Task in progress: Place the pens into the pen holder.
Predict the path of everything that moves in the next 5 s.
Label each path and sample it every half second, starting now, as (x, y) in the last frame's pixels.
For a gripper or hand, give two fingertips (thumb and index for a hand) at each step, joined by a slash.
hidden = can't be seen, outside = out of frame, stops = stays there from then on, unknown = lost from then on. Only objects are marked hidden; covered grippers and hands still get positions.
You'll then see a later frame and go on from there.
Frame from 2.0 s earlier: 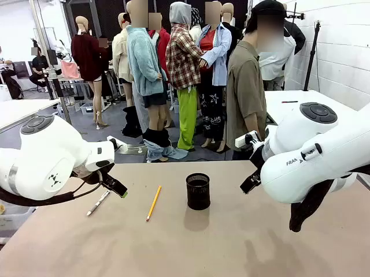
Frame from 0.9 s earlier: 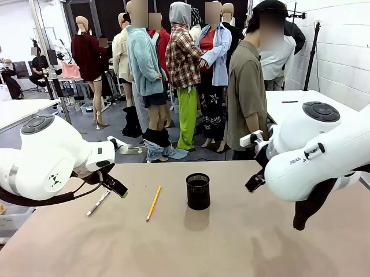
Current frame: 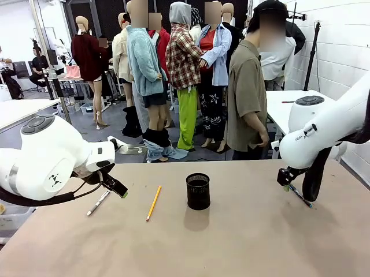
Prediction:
black pen with blue end: (299, 194) (299, 194) (294, 191) (287, 187) (280, 182) (242, 164) (212, 155) (191, 157) (193, 166) (193, 175) (195, 188)
orange pencil: hidden hidden hidden hidden hidden hidden hidden (303, 110) (297, 99) hidden hidden
hand on the left: (266, 144)/(258, 145) (291, 113)/(293, 115) outside outside outside outside outside outside (292, 99)/(294, 102) (279, 100)/(281, 102) outside
robot's right gripper: (307, 182)/(286, 190) (307, 189)/(288, 195) (300, 194)/(293, 197) (298, 195)/(295, 196) (279, 183)/(278, 184) (237, 160)/(237, 162) (206, 154)/(206, 155) (189, 157)/(189, 158) (191, 164)/(191, 165) (190, 172)/(190, 173) (204, 167)/(203, 174)

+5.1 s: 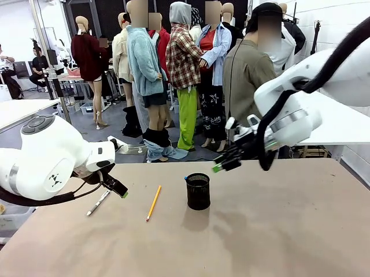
white pen with grey grip: (99, 203) (99, 203) (99, 203) (99, 203) (99, 203) (99, 203) (99, 203) (99, 203) (99, 203) (101, 204) (108, 200)
black pen with pink end: hidden hidden (277, 96) (269, 102) hidden hidden (222, 127) (215, 130) (199, 129) (200, 131) (200, 134)
orange pencil: hidden hidden (282, 98) (272, 103) hidden hidden (220, 127) (213, 130) (196, 129) (197, 131) (197, 134)
white and grey marker: hidden hidden hidden (262, 106) hidden hidden (221, 128) (215, 131) (199, 131) (200, 132) (201, 136)
hand on the left: outside outside (277, 96)/(280, 99) (268, 100)/(271, 104) (248, 109)/(251, 114) (232, 118)/(235, 122) (222, 126)/(224, 128) (216, 131)/(217, 128) (200, 131)/(198, 127) (201, 133)/(199, 129) (201, 136)/(200, 132)
hand on the right: outside outside (274, 95)/(277, 97) (265, 98)/(268, 101) (245, 107)/(246, 112) (232, 118)/(231, 123) (226, 128)/(223, 133) (230, 139)/(228, 146) (244, 165)/(247, 172) (239, 166)/(242, 173) (242, 167)/(245, 173)
robot's left gripper: (125, 195)/(107, 184) (125, 195)/(108, 184) (125, 195)/(108, 184) (125, 195)/(108, 184) (125, 195)/(108, 184) (124, 193)/(107, 184) (115, 200)/(99, 196) (112, 207)/(95, 202) (109, 206)/(96, 202) (103, 206)/(99, 204) (107, 205)/(105, 204)
robot's right gripper: (213, 164)/(211, 171) (278, 160)/(269, 167) (319, 176)/(303, 183) (318, 169)/(298, 176) stops

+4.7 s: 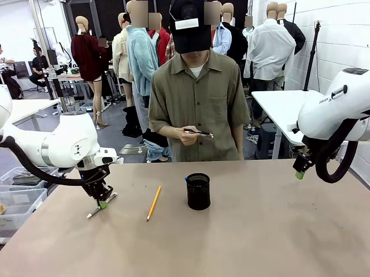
white pen with grey grip: (102, 205) (113, 197) (132, 184) (136, 177) (101, 181) (99, 170) (132, 149) (175, 138) (199, 151) (203, 161) (203, 169)
black pen with pink end: (198, 133) (202, 135) (201, 135) (197, 141) (200, 166) (201, 184) (200, 190) stops
orange pencil: (195, 133) (199, 135) (198, 134) (195, 138) (198, 163) (201, 180) (201, 185) stops
white and grey marker: (199, 134) (202, 137) (201, 138) (197, 146) (198, 170) (200, 186) (200, 191) stops
hand on the left: (199, 134)/(198, 130) (202, 137)/(201, 133) (201, 137)/(201, 132) (197, 143)/(200, 139) (198, 166)/(203, 163) (199, 164)/(204, 162) (193, 150)/(196, 150) (174, 168)/(173, 175) outside outside outside
hand on the right: (239, 167)/(241, 173) (245, 166)/(247, 173) (249, 166)/(251, 173) (250, 166)/(252, 172) (250, 165)/(252, 172) (249, 165)/(251, 172) (247, 166)/(250, 172) (243, 166)/(246, 172) (242, 165)/(244, 172) (244, 166)/(246, 172) (246, 166)/(248, 173)
robot's left gripper: (103, 207)/(101, 206) (111, 201)/(110, 200) (132, 185)/(131, 184) (149, 178)/(149, 176) (93, 189)/(93, 186) (88, 181)/(87, 178) (138, 151)/(138, 149) (180, 141)/(180, 139) (202, 157)/(203, 155) (204, 166)/(205, 164) (202, 173)/(203, 169)

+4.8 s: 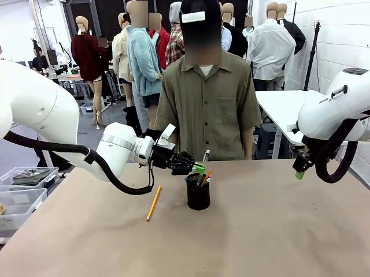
white pen with grey grip: (203, 167) (202, 174) (202, 180) stops
robot's left gripper: (204, 171)/(204, 169) (195, 172)/(197, 164) (167, 167)/(165, 158) (137, 180)/(131, 173) (147, 187)/(137, 184) (158, 200)/(147, 196) (162, 201)/(149, 197) (162, 200)/(149, 197) (162, 201)/(150, 198) (156, 200)/(154, 200) (156, 200)/(154, 199)

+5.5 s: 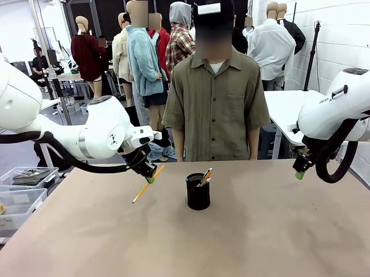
long yellow pencil: (149, 184) (166, 168) (175, 152) (190, 143) (197, 151) (203, 159) (206, 166) (203, 170) (201, 175) (199, 178) (199, 178)
robot's left gripper: (152, 181)/(151, 181) (172, 163)/(171, 162) (176, 150)/(176, 149) (193, 139)/(192, 138) (208, 142)/(208, 141) (210, 158)/(210, 157) (207, 167)/(207, 166) (204, 171)/(203, 169) (199, 170)/(198, 163) (172, 165)/(169, 160) (136, 184)/(128, 182)

